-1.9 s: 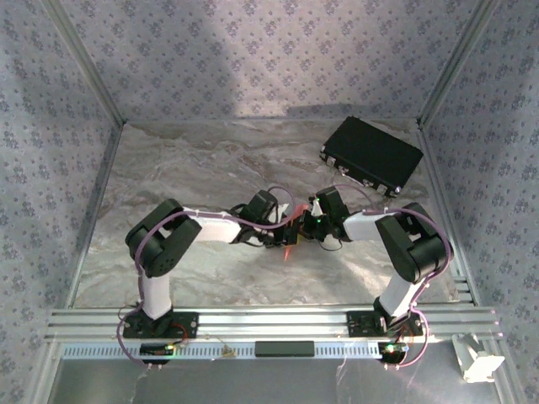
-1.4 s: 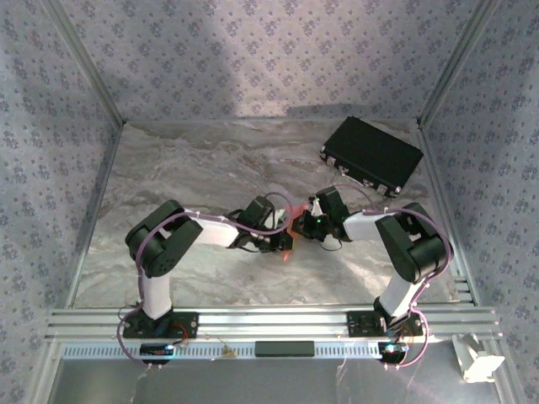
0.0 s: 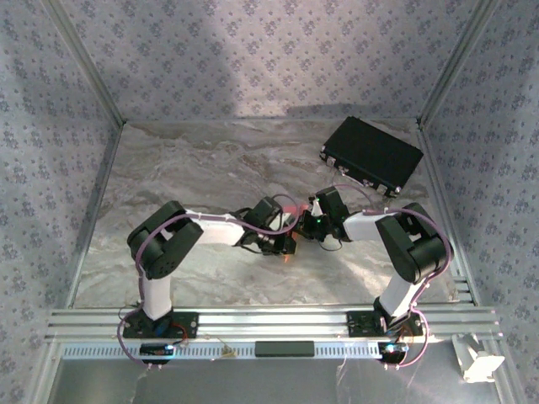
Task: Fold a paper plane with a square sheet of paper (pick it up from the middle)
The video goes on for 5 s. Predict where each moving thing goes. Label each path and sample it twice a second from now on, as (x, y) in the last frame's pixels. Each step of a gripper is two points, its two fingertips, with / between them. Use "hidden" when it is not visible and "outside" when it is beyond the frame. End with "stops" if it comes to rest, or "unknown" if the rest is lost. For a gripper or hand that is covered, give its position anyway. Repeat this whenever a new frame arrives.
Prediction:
robot's left gripper: (295, 253)/(295, 253) (284, 268)/(285, 268) (283, 250)/(283, 250) (293, 242)/(293, 242) (293, 243)/(294, 243) (291, 249)/(291, 249) stops
robot's right gripper: (293, 229)/(294, 230) (293, 229)/(294, 230) (293, 230)/(294, 230) (293, 230)/(294, 230) (293, 230)/(294, 230) (298, 227)/(300, 228) (292, 234)/(294, 234) (297, 230)/(298, 231) (299, 220)/(300, 221) (296, 227)/(298, 228) (302, 217)/(304, 218)

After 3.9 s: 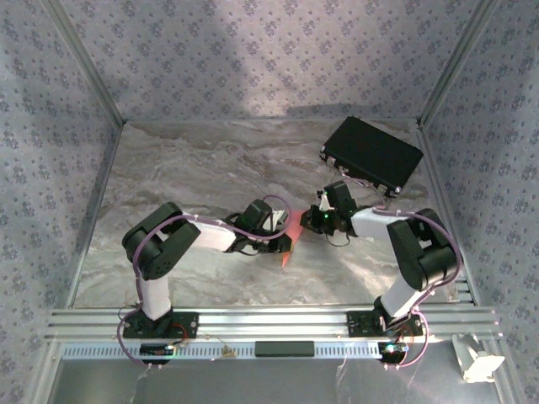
robot's right gripper: (301, 223)/(302, 224) (295, 228)/(297, 229) (299, 221)/(300, 222) (309, 211)/(310, 211) (294, 213)/(296, 214) (303, 213)/(305, 214) (306, 200)/(307, 201) (293, 229)/(294, 229) stops

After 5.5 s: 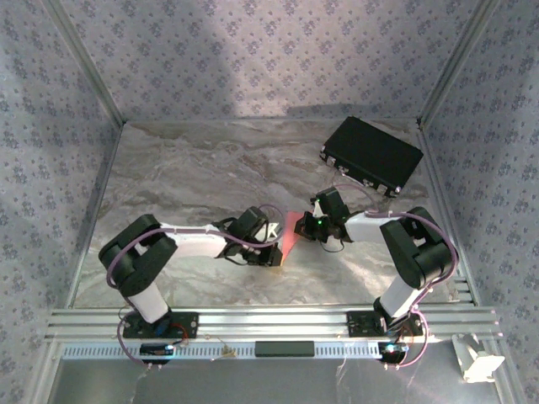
robot's left gripper: (281, 263)/(282, 263) (291, 244)/(292, 244) (288, 248)/(288, 248) (288, 248)/(288, 248) (288, 248)/(288, 248) (288, 248)/(288, 248) (287, 253)/(289, 253) (273, 241)/(278, 241) (276, 251)/(281, 250) (280, 252)/(285, 252) (284, 254)/(288, 254)
robot's right gripper: (296, 231)/(296, 231) (296, 231)/(296, 231) (300, 228)/(301, 228) (293, 232)/(294, 233) (308, 216)/(309, 217) (313, 208)/(314, 209) (309, 233)/(313, 235) (302, 238)/(307, 241) (297, 243)/(303, 246) (295, 246)/(300, 248) (296, 251)/(299, 252)

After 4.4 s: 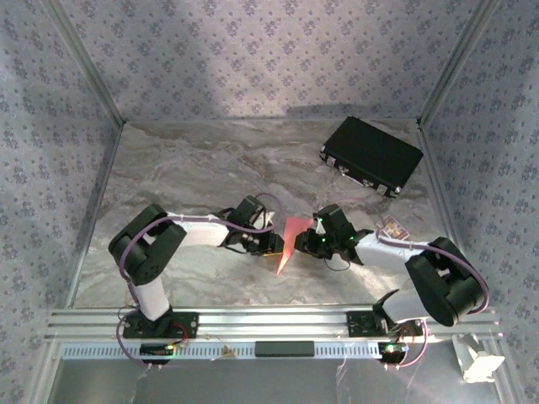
red folded paper: (291, 239) (291, 240) (291, 240) (287, 238) (270, 226) (267, 231) stops
robot's left gripper: (278, 252)/(284, 251) (283, 254)/(288, 253) (286, 255)/(290, 255) (282, 250)/(282, 250) (264, 238)/(264, 238) (261, 244)/(262, 244) (261, 246)/(262, 246) (263, 245)/(265, 246) stops
robot's right gripper: (295, 245)/(301, 247) (296, 251)/(301, 253) (295, 253)/(297, 254) (301, 249)/(304, 251) (306, 248)/(309, 250) (303, 245)/(306, 247) stops

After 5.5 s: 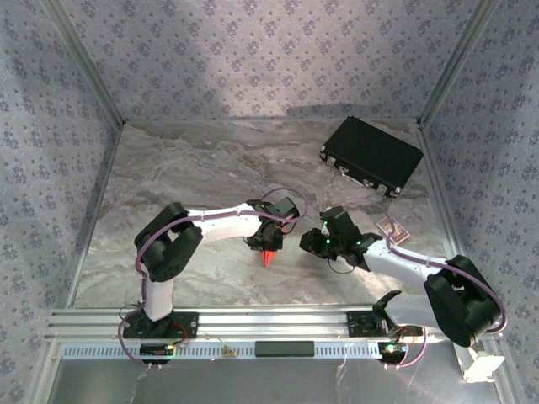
robot's left gripper: (263, 246)/(269, 246) (262, 246)/(269, 246) (262, 246)/(269, 246) (259, 246)/(268, 246) (258, 243)/(268, 243) (239, 221)/(257, 220) (157, 212)/(188, 204) (144, 202)/(175, 195) (148, 196)/(177, 192) (150, 197)/(179, 193) (146, 195)/(175, 190)
robot's right gripper: (301, 243)/(306, 245) (302, 243)/(307, 245) (306, 241)/(311, 243) (306, 240)/(311, 243) (308, 239)/(313, 242) (319, 213)/(339, 218) (359, 204)/(386, 205) (357, 196)/(382, 194) (360, 191)/(388, 191) stops

